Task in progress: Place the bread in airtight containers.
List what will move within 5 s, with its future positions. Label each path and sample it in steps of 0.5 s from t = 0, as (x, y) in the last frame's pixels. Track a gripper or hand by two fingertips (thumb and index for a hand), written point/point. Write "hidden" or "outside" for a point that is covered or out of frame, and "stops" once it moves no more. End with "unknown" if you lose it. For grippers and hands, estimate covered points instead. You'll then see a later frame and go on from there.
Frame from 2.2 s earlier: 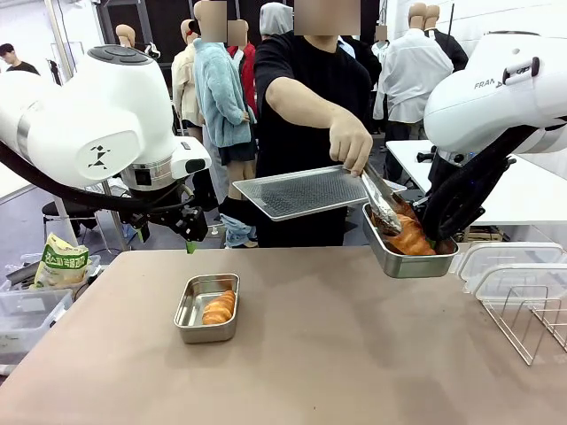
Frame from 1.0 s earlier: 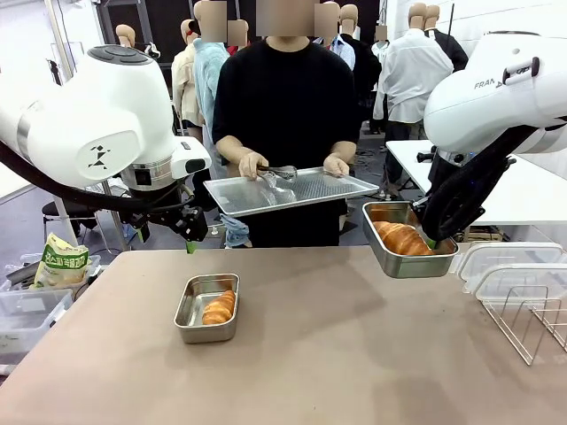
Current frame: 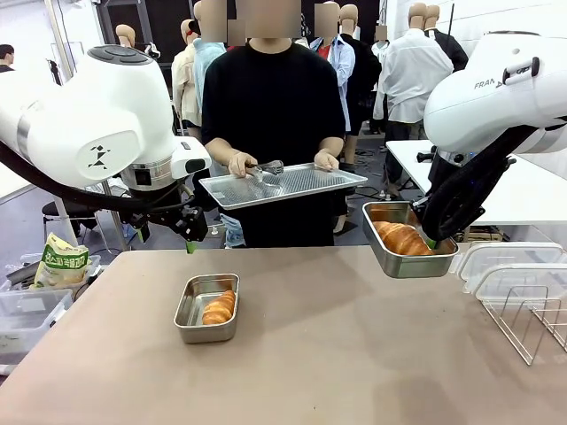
stainless steel container: (410, 240) (408, 248) (397, 279) (381, 300) (383, 308) stops
golden croissant: (402, 241) (400, 248) (389, 280) (377, 302) (377, 310) (377, 311) (374, 311) stops
hand on the right: (336, 166)/(327, 170) (343, 170)/(334, 175) stops
robot's right gripper: (432, 247)/(430, 247) (433, 251)/(432, 251) (419, 287)/(417, 287) (401, 305)/(400, 305) (403, 314)/(402, 314) (408, 311)/(395, 311) (420, 307)/(387, 305) (424, 307)/(385, 305) (424, 307)/(385, 305) (424, 305)/(385, 303) (442, 255)/(401, 249)

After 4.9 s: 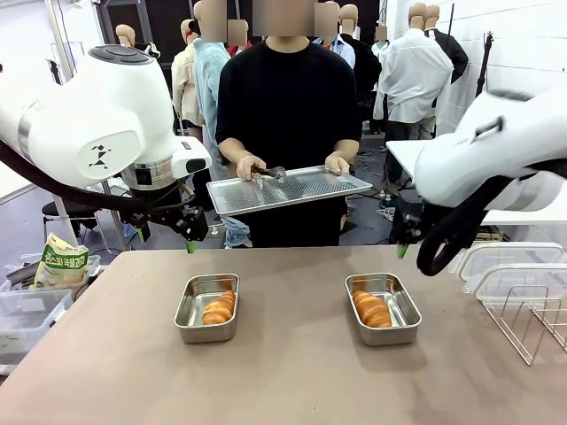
perforated metal tray: (288, 189) (288, 189) (290, 189) (309, 185) (397, 172) (465, 179) (478, 182) (469, 173) (477, 185) (480, 191) (479, 192)
metal tongs: (265, 174) (265, 174) (267, 174) (286, 171) (373, 165) (451, 171) (460, 181) (451, 172) (461, 184) (464, 190) (462, 190)
hand on the left: (266, 166)/(250, 179) (266, 166)/(250, 179) (267, 165)/(252, 179) (282, 164)/(269, 177) (357, 165)/(353, 177) (443, 176)/(436, 186) (449, 183)/(442, 192) (439, 176)/(432, 185) (450, 185)/(444, 194) (436, 190)/(431, 200) (342, 187)/(337, 202)
hand on the right: (346, 169)/(338, 174) (347, 169)/(338, 174) (348, 169)/(339, 174) (356, 166)/(350, 169) (391, 156)/(400, 154) (426, 161)/(435, 160) (430, 167)/(439, 166) (425, 159)/(434, 158) (433, 167)/(443, 166) (423, 174)/(431, 174) (356, 183)/(360, 191)
robot's right gripper: (438, 264)/(397, 260) (452, 226)/(410, 221) (452, 215)/(410, 212) (452, 215)/(410, 212) (452, 215)/(410, 212) (488, 214)/(457, 219) (545, 227)/(547, 250) (559, 219)/outside (534, 241)/outside (546, 248)/outside (546, 251)/outside

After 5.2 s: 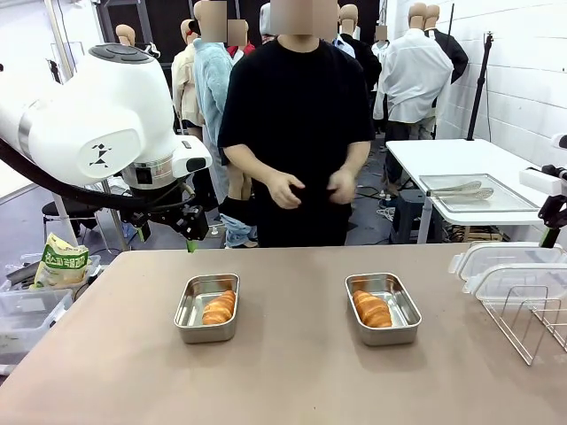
hand on the left: (304, 186)/(299, 203) (295, 185)/(292, 198) (286, 184)/(284, 194) (282, 186)/(280, 195) (278, 189)/(276, 198) (274, 194)/(272, 204) (268, 192)/(269, 201) (265, 194)/(269, 203) (266, 194)/(270, 202) stops
hand on the right: (329, 187)/(331, 198) (324, 187)/(325, 197) (320, 187)/(319, 196) (312, 187)/(312, 196) (303, 187)/(305, 197) (309, 190)/(310, 200) (307, 187)/(307, 197) (308, 186)/(308, 196) (311, 186)/(312, 195) (314, 187)/(316, 193) (316, 187)/(317, 192)
robot's right gripper: (546, 250)/outside (546, 250)/outside (546, 250)/outside (546, 250)/outside (546, 250)/outside (545, 250)/outside (538, 246)/outside (527, 262)/(561, 292) (517, 265)/(549, 293) (517, 273)/(539, 293) (518, 282)/(524, 288)

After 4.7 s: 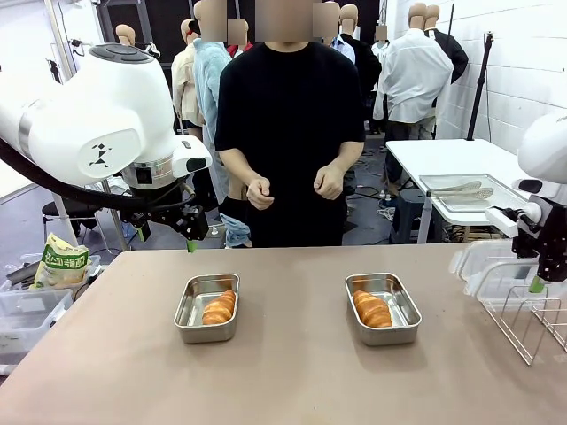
clear plastic lid: (524, 282) (525, 283) (526, 284) (544, 261) (533, 227) (491, 179) (432, 169) (382, 160) stops
robot's right gripper: (518, 279)/(533, 293) (519, 282)/(521, 284) (521, 281)/(523, 284) (541, 258)/(544, 260) (564, 242)/outside (502, 173)/(505, 175) (430, 137)/(433, 139) (384, 154)/(386, 156) stops

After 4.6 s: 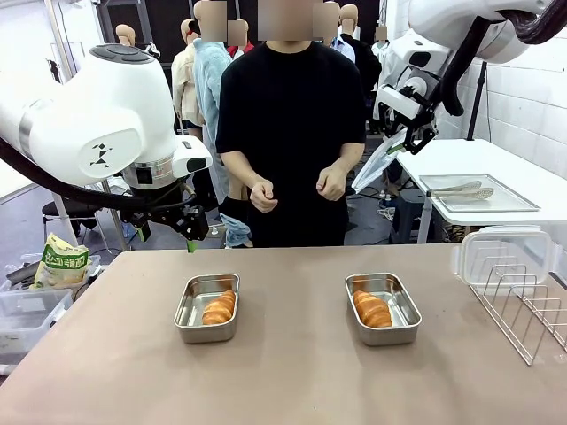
hand on the left: (271, 195)/(277, 202) (264, 196)/(270, 202) (266, 187)/(271, 195) (311, 168)/(314, 183) (365, 161)/(366, 182) (364, 163)/(366, 181) (363, 165)/(366, 181) (362, 161)/(364, 176) (359, 162)/(362, 177) (355, 163)/(359, 178) (351, 165)/(356, 179)
hand on the right: (318, 188)/(320, 193) (316, 186)/(318, 191) (321, 179)/(321, 185) (354, 160)/(356, 171) (389, 144)/(396, 163) (388, 144)/(396, 162) (387, 141)/(396, 160) (384, 135)/(395, 154) (382, 137)/(396, 152) (381, 140)/(398, 150) (380, 142)/(397, 149)
robot's right gripper: (383, 155)/(386, 157) (383, 155)/(386, 157) (383, 155)/(386, 157) (383, 155)/(386, 157) (383, 155)/(386, 156) (382, 154)/(385, 156) (382, 154)/(385, 156) (380, 150)/(385, 154) (374, 146)/(397, 161) (376, 138)/(409, 160) (377, 140)/(410, 162)

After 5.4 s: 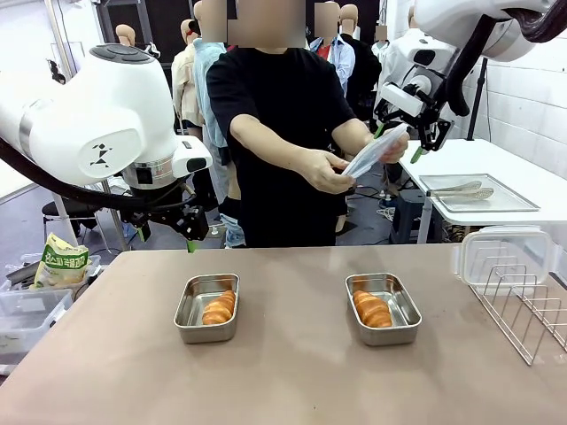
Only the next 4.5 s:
clear plastic lid: (375, 152) (353, 173) (357, 195) (362, 212) (369, 220) (377, 270) (383, 294) (386, 300) stops
hand on the left: (349, 165)/(354, 180) (327, 186)/(329, 199) (335, 205)/(338, 219) (343, 218)/(348, 234) (357, 226)/(363, 242) (373, 276)/(379, 296) (384, 308)/(393, 330) (389, 317)/(395, 340) (391, 319)/(390, 336) (387, 317)/(377, 333)
hand on the right: (377, 143)/(395, 149) (372, 154)/(375, 169) (368, 178)/(379, 185) (365, 195)/(383, 197) (367, 202)/(385, 204) (367, 244)/(383, 247) (369, 261)/(385, 262) (371, 266)/(387, 266) stops
robot's right gripper: (377, 139)/(410, 162) (377, 139)/(410, 161) (377, 139)/(410, 161) (377, 139)/(410, 161) (377, 139)/(410, 161) (377, 139)/(410, 161) (377, 139)/(410, 161) (377, 139)/(410, 161) (450, 159)/(486, 180) (514, 208)/(551, 229)

